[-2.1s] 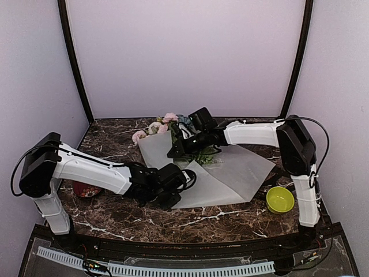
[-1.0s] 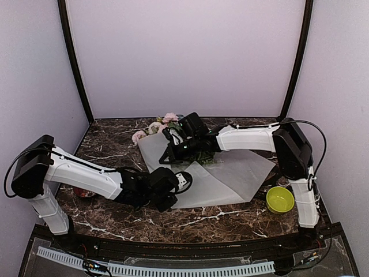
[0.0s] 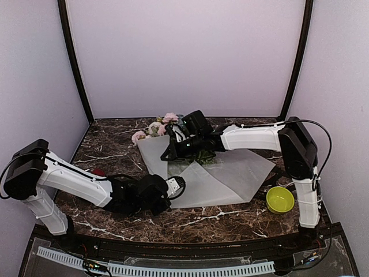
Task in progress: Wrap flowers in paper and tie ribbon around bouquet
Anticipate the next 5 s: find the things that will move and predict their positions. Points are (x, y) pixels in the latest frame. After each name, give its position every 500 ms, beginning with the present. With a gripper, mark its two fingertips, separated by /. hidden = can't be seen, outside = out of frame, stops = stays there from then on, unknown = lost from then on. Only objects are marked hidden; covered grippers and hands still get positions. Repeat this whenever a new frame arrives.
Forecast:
robot's left gripper: (167, 194)/(167, 194) (167, 194)/(167, 194) (167, 194)/(167, 195) (167, 194)/(167, 195) (167, 194)/(167, 195) (168, 187)/(174, 198) (190, 188)/(195, 200) (186, 195)/(190, 206) (187, 197)/(191, 208) (188, 190)/(192, 205) (174, 182)/(179, 192)
robot's right gripper: (162, 159)/(162, 159) (164, 151)/(164, 151) (165, 149)/(168, 150) (162, 161)/(172, 164) (161, 165)/(161, 165) (162, 165)/(162, 165) (163, 161)/(163, 161) (166, 161)/(166, 161) (178, 152)/(178, 152) (186, 159)/(186, 159) (186, 160)/(186, 160)

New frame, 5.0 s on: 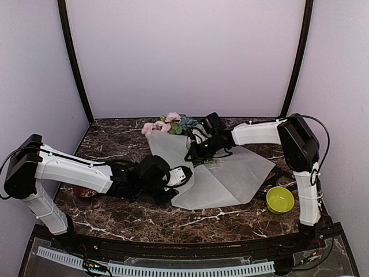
robot's left gripper: (173, 184)/(178, 193) (175, 193)/(178, 200) (177, 198)/(180, 206) (178, 181)/(181, 186) (177, 191)/(180, 196) (179, 192)/(181, 197) (179, 193)/(182, 197) (168, 173)/(171, 176) (149, 155)/(153, 156) (135, 142)/(139, 142) (147, 141)/(151, 143)
robot's right gripper: (186, 159)/(186, 159) (187, 156)/(187, 156) (191, 163)/(191, 163) (191, 164)/(191, 164) (190, 155)/(195, 155) (189, 169)/(189, 169) (186, 184)/(186, 184) stops

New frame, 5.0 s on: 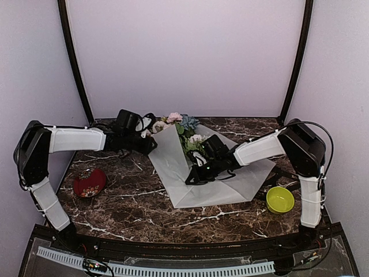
robot's left gripper: (151, 144)/(155, 145) (161, 176)/(164, 178) (151, 175)/(155, 178) (167, 192)/(170, 196) (158, 193)/(161, 197) (174, 190)/(177, 194) (176, 192)/(179, 196) stops
robot's right gripper: (187, 183)/(187, 183) (187, 184)/(187, 184) (187, 184)/(187, 184) (187, 184)/(187, 184) (187, 184)/(187, 184) (189, 186)/(189, 186) (205, 176)/(212, 177) (235, 197)/(244, 206) (228, 199)/(239, 210) (233, 202)/(233, 202) (227, 189)/(227, 189)

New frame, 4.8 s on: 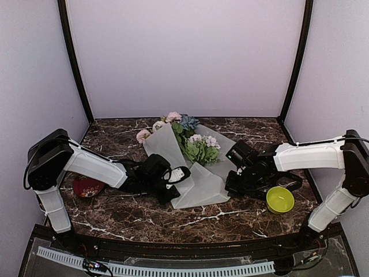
white wrapping paper: (204, 165) (205, 165) (206, 166) (206, 166) (206, 166) (205, 165) (205, 162) (197, 161) (193, 163) (206, 162) (206, 162)
robot's left gripper: (176, 192)/(179, 196) (180, 191)/(182, 196) (180, 191)/(182, 195) (180, 190)/(182, 195) (178, 187)/(181, 193) (180, 179)/(184, 186) (184, 178)/(188, 185) stops
robot's right gripper: (229, 194)/(229, 194) (223, 188)/(235, 190) (219, 194)/(240, 204) (217, 195)/(238, 204) (229, 201)/(232, 202) (229, 200)/(229, 200) (230, 195)/(230, 195) (217, 188)/(217, 188) (213, 191)/(236, 187) (225, 195)/(240, 197) (238, 194)/(238, 194)

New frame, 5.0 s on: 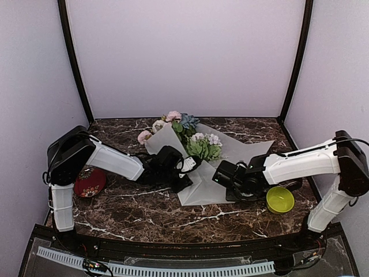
white wrapping paper: (206, 162) (187, 158) (184, 159) (182, 159) (182, 159) (182, 158) (176, 160) stops
robot's left gripper: (187, 178)/(191, 185) (187, 178)/(191, 184) (183, 178)/(187, 183) (173, 172)/(178, 177) (157, 161)/(166, 164) (162, 164)/(170, 167) (162, 163)/(169, 166) (131, 129)/(140, 129) (149, 162)/(157, 162) (159, 163)/(161, 163) (153, 165)/(153, 165)
robot's right gripper: (238, 193)/(238, 193) (208, 185)/(208, 185) (190, 195)/(190, 195) (189, 201)/(189, 201) (188, 202)/(188, 202) (178, 194)/(178, 194) (174, 202)/(174, 202) stops

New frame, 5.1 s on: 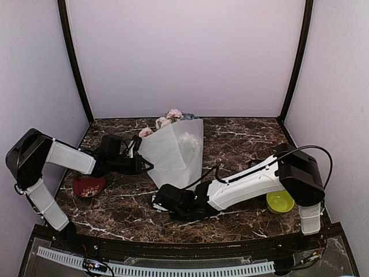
black ribbon: (276, 181) (276, 181) (276, 181) (276, 181) (276, 181) (276, 181) (276, 181) (276, 181) (279, 134) (277, 84) (245, 118)
robot's left gripper: (153, 167)/(153, 167) (151, 175)/(152, 175) (151, 174)/(151, 174) (152, 172)/(152, 172) stops
robot's right gripper: (174, 206)/(175, 197) (179, 214)/(181, 197) (163, 177)/(164, 176) (167, 216)/(167, 216) (178, 189)/(178, 189) (200, 190)/(200, 190) (242, 178)/(246, 177) (246, 176)/(248, 176) (263, 97)/(263, 97) (292, 28)/(292, 28) (248, 55)/(248, 55)

